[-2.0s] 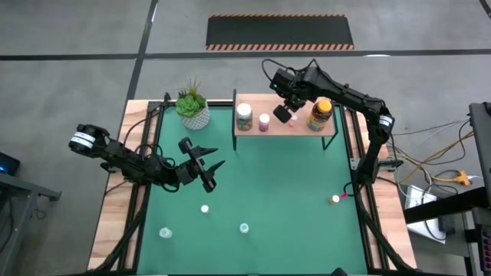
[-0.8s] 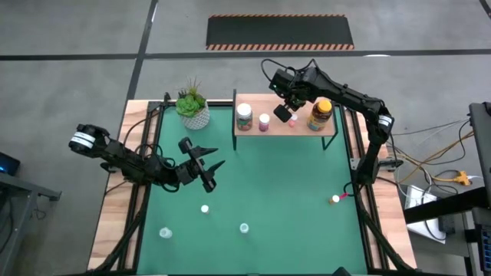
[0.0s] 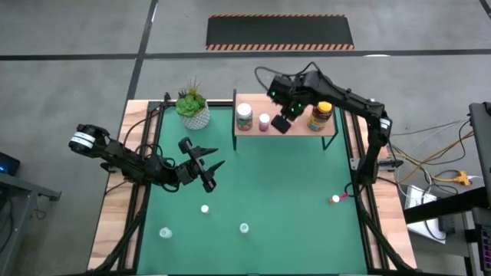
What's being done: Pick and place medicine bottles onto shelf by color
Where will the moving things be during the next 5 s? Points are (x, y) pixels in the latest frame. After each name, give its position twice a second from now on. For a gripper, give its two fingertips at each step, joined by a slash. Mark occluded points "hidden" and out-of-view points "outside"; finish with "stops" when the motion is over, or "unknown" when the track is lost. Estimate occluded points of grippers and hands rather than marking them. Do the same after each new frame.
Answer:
robot's left gripper: (218, 150)/(224, 161) (218, 150)/(224, 161) (218, 150)/(224, 161) (218, 150)/(223, 161) (218, 151)/(224, 161) (226, 161)/(228, 172) (236, 173)/(237, 185) (237, 174)/(238, 186) (236, 175)/(237, 186) stops
robot's right gripper: (288, 114)/(288, 114) (292, 118)/(292, 118) (294, 115)/(294, 115) (291, 114)/(291, 114) (272, 147)/(272, 147) (266, 187)/(266, 187) (272, 193)/(272, 193) (274, 193)/(274, 193) (269, 195)/(269, 194) (265, 193)/(265, 191) (261, 210)/(260, 199)

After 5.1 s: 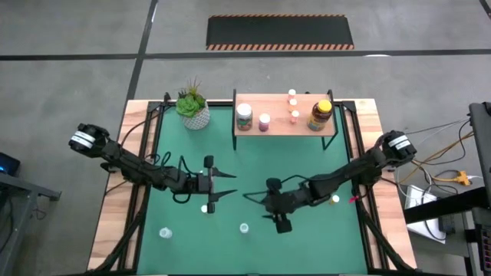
white medicine bottle: (244, 228) (244, 228) (244, 228) (253, 206) (262, 183) (260, 147) (277, 122) (281, 124) stops
robot's left gripper: (236, 178)/(237, 190) (237, 177)/(237, 189) (237, 178)/(237, 189) (236, 176)/(236, 188) (217, 160)/(220, 171) (207, 155)/(210, 167) (202, 153)/(206, 165) stops
robot's right gripper: (262, 216)/(259, 204) (247, 232)/(244, 220) (243, 234)/(240, 224) (243, 231)/(242, 224) (259, 187)/(260, 179) (253, 150)/(256, 143) (273, 124)/(279, 120) (277, 126)/(284, 124) (281, 127)/(287, 125) (277, 126)/(283, 124) (277, 124)/(283, 122)

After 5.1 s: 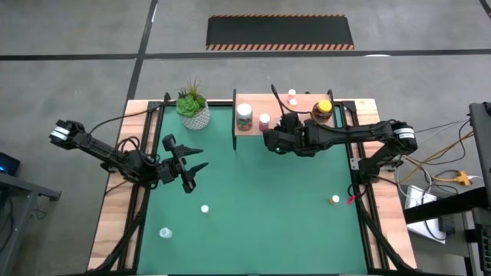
robot's left gripper: (203, 151)/(207, 162) (202, 151)/(207, 162) (202, 151)/(207, 162) (202, 151)/(207, 162) (202, 151)/(207, 162) (202, 151)/(207, 161) (202, 151)/(207, 161) (202, 151)/(207, 162) (216, 162)/(217, 173) (229, 167)/(230, 179) (207, 192)/(209, 201)
robot's right gripper: (278, 124)/(285, 123) (278, 124)/(287, 121) (275, 120)/(285, 116) (281, 124)/(283, 120) (286, 120)/(286, 120) (283, 123)/(283, 123) (281, 122)/(281, 122) (283, 119)/(283, 119) (275, 160)/(275, 160) (273, 181)/(273, 181) (281, 182)/(281, 182)

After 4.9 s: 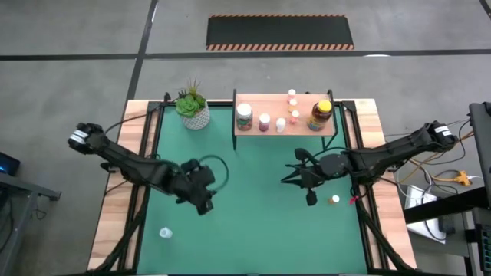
small orange bottle with white cap: hidden hidden hidden hidden hidden (254, 189) hidden hidden hidden hidden (288, 167)
robot's left gripper: (214, 183)/(217, 193) (203, 202)/(204, 212) (205, 206)/(206, 216) (207, 209)/(207, 213) (236, 201)/(236, 207) (260, 178)/(260, 184) (271, 166)/(271, 171) (278, 163)/(278, 169) (283, 163)/(283, 169) (284, 163)/(284, 169) (279, 156)/(277, 170)
robot's right gripper: (281, 182)/(281, 182) (281, 182)/(281, 182) (281, 182)/(281, 182) (281, 182)/(281, 182) (294, 186)/(294, 186) (306, 185)/(306, 185) (297, 172)/(297, 170) (285, 175)/(286, 162) (284, 172)/(285, 162) stops

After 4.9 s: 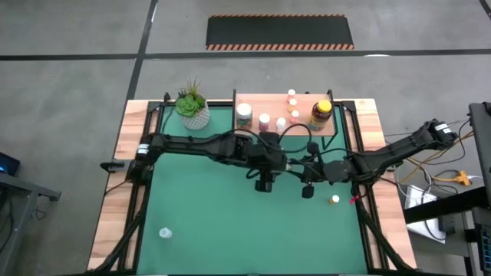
small orange bottle with white cap: (288, 167) (291, 166) (279, 173) (278, 173) (277, 173) (277, 173) (274, 174) (269, 176) (260, 185) stops
robot's left gripper: (282, 158)/(280, 172) (275, 163)/(273, 178) (272, 162)/(272, 178) (275, 165)/(276, 180) (276, 166)/(277, 177) (276, 168)/(277, 174) (276, 169)/(276, 174) (274, 169)/(274, 174) (258, 181)/(257, 186) stops
robot's right gripper: (285, 170)/(286, 165) (286, 169)/(286, 164) (274, 175)/(275, 170) (273, 175)/(273, 170) (272, 175)/(273, 170) (272, 175)/(273, 170) (272, 175)/(273, 170) (272, 178)/(273, 166) (278, 184)/(278, 171) (266, 191)/(263, 179) (261, 190)/(259, 178)

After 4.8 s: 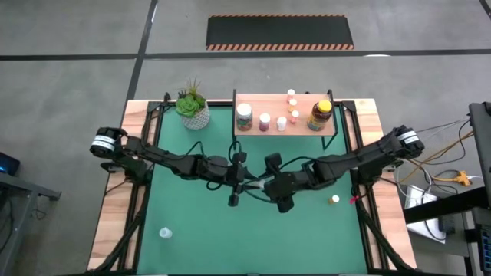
robot's left gripper: (260, 182)/(259, 186) (260, 182)/(259, 187) (261, 180)/(259, 188) (254, 168)/(252, 181) (242, 157)/(241, 171) (237, 155)/(236, 168) stops
robot's right gripper: (262, 191)/(259, 178) (261, 188)/(259, 180) (261, 189)/(260, 183) (274, 166)/(274, 159) (294, 128)/(297, 124) (295, 127)/(298, 123) (293, 127)/(297, 123) (293, 126)/(296, 121) (292, 133)/(292, 128) (292, 132)/(292, 126) (295, 129)/(296, 121)

